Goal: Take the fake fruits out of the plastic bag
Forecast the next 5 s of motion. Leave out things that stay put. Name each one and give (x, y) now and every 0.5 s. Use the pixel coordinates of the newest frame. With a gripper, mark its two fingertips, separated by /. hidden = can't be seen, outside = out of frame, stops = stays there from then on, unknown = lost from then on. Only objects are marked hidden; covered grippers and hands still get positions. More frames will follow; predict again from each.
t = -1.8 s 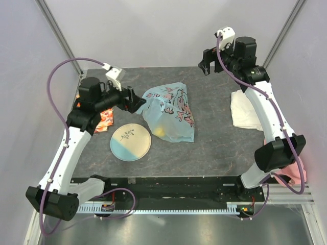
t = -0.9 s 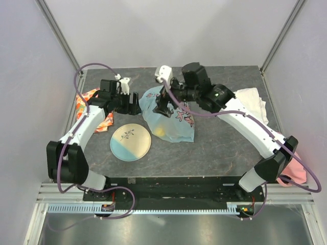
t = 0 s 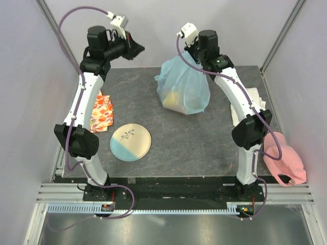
light blue printed plastic bag: (183, 85) (184, 101) (188, 111) (190, 112) (192, 112) (193, 112) (189, 108) (169, 79) (169, 92) (172, 97) (178, 102)
dark red apple: hidden hidden hidden hidden hidden hidden (175, 106) (180, 100) (166, 109) (170, 112) (178, 116)
bright yellow pear-shaped fruit: (172, 100) hidden (176, 124) (177, 124) (177, 124) (177, 124) (177, 122) (183, 94) (179, 103) (181, 107) (190, 110)
yellow-green starfruit: hidden hidden hidden hidden hidden hidden hidden (172, 92) (163, 96) (166, 100) (172, 106)
watermelon slice: hidden hidden hidden hidden hidden hidden hidden hidden (174, 101) hidden (186, 105)
green fruit: hidden hidden hidden hidden hidden hidden hidden hidden hidden (165, 92) (170, 97)
robot's left gripper: (144, 48)/(144, 48) (141, 70)/(149, 72) (153, 102)/(159, 111) (163, 116)/(168, 125) (166, 114)/(169, 119) (172, 114)/(175, 119) (174, 88)/(174, 88) (157, 53)/(157, 53) (154, 96)/(154, 96) (152, 85)/(152, 85) (149, 96)/(149, 96)
robot's right gripper: (194, 49)/(194, 49) (186, 82)/(186, 82) (192, 119)/(192, 119) (196, 120)/(196, 120) (198, 118)/(198, 118) (199, 117)/(199, 117) (197, 90)/(197, 90) (190, 52)/(190, 52) (185, 95)/(193, 84) (175, 106)/(178, 102) (204, 120)/(208, 116)

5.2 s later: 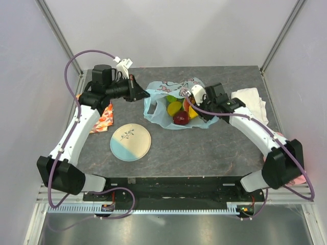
light blue printed plastic bag: (180, 104) (180, 105) (179, 104) (177, 104) (176, 103) (177, 104) (172, 110) stops
dark red apple: (181, 118) (181, 118) (181, 118) (181, 118) (181, 116) (182, 113) (167, 124) (122, 133) (119, 143) (115, 144) (114, 144)
robot's left gripper: (149, 94)/(149, 94) (154, 84)/(155, 84) (155, 82)/(156, 81) (151, 83)/(158, 83) (150, 84)/(157, 84) (140, 75)/(151, 75) (117, 67)/(132, 73) (90, 65)/(110, 68) (80, 67)/(101, 69) (89, 68)/(108, 71) (94, 74)/(112, 76)
robot's right gripper: (199, 117)/(204, 112) (190, 107)/(198, 101) (185, 108)/(191, 102) (174, 122)/(183, 111) (176, 122)/(184, 113) (178, 118)/(184, 104) (174, 128)/(177, 113) (124, 139)/(125, 124) (115, 150)/(116, 137) (117, 151)/(118, 136) (136, 121)/(140, 102)

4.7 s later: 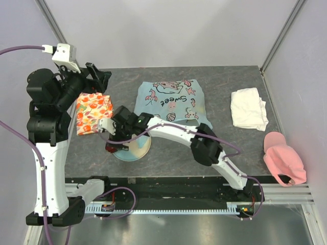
light blue printed plastic bag: (172, 109) (172, 109) (173, 108) (175, 106) (177, 100) (177, 99) (179, 100) stops
bright yellow pear-shaped fruit: hidden hidden hidden hidden (193, 113) (194, 115) (194, 124) (197, 123) (200, 120) (203, 117) hidden
robot's left gripper: (91, 68)/(110, 71) (118, 101)/(130, 107) (134, 134)/(144, 140) (149, 128)/(149, 128) (156, 112)/(156, 112) (158, 108)/(158, 108) (159, 103)/(159, 103) (160, 98)/(160, 98) (159, 104)/(159, 104) stops
robot's right gripper: (118, 148)/(120, 132) (163, 122)/(168, 104) (180, 137)/(184, 127) (185, 122)/(192, 113) (188, 112)/(198, 103) (189, 111)/(195, 106) (188, 109)/(189, 108) (180, 126)/(184, 119) (180, 126)/(184, 119) (191, 121)/(197, 114) (195, 116)/(202, 108)

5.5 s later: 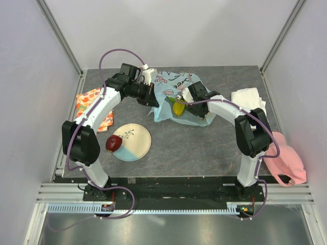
bright yellow pear-shaped fruit: hidden hidden (193, 110) (189, 111) (191, 111) (191, 111) (188, 110) (176, 110) (159, 114) (132, 130) (124, 135)
robot's left gripper: (159, 106)/(159, 106) (159, 106)/(159, 106) (160, 102)/(160, 102) (160, 102)/(160, 102) (160, 102)/(160, 102) (159, 101)/(159, 101) (159, 102)/(159, 102) (159, 100)/(159, 100) (140, 87)/(152, 91) (105, 85)/(121, 89) (107, 90)/(122, 93)
robot's right gripper: (203, 115)/(209, 106) (202, 115)/(203, 114) (190, 110)/(193, 106) (199, 106)/(208, 96) (181, 113)/(185, 106) (183, 110)/(189, 101) (190, 116)/(195, 108) (189, 108)/(191, 105) (165, 120)/(166, 116) (135, 135)/(135, 130) (134, 136)/(133, 132)

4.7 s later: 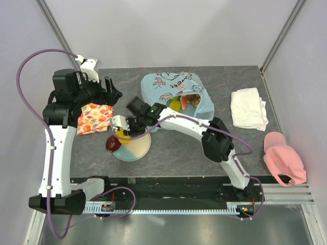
bright yellow pear-shaped fruit: (124, 136) (125, 134) (121, 132) (119, 131) stops
yellow-green starfruit: (175, 107) (175, 107) (175, 107) (175, 107) (174, 108) (174, 108) (175, 108) (175, 107) (174, 105) (180, 102) (161, 116)
robot's left gripper: (106, 90)/(121, 93) (108, 90)/(123, 94) (111, 91)/(125, 94) (113, 92)/(126, 94) (144, 122)/(153, 127) (154, 118)/(165, 121) (163, 110)/(163, 110) (163, 111)/(163, 111) (163, 111)/(163, 111) (163, 100)/(165, 101) (135, 94)/(148, 98)
robot's right gripper: (132, 136)/(131, 132) (133, 135)/(132, 131) (131, 136)/(130, 125) (142, 126)/(142, 112) (180, 113)/(183, 107) (184, 109)/(189, 102) (178, 103)/(185, 97) (172, 110)/(183, 106) (174, 107)/(178, 106) (184, 106)/(188, 104) (168, 123)/(169, 118)

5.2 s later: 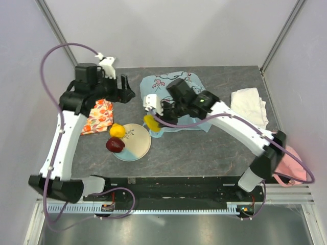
yellow-green starfruit: (152, 123) (132, 131) (132, 129) stops
robot's left gripper: (121, 91)/(135, 94) (110, 96)/(125, 97) (112, 97)/(125, 99) (112, 97)/(126, 99) (114, 96)/(127, 97) (135, 114)/(144, 117) (153, 129)/(162, 132) (165, 118)/(165, 118) (166, 109)/(166, 109) (162, 114)/(162, 114) (162, 116)/(162, 116)
robot's right gripper: (158, 126)/(158, 120) (137, 134)/(138, 130) (136, 132)/(137, 127) (134, 133)/(138, 125) (139, 130)/(143, 119) (181, 102)/(188, 93) (192, 107)/(200, 101) (188, 110)/(193, 107) (177, 103)/(182, 100) (175, 99)/(183, 96) (177, 102)/(181, 99)

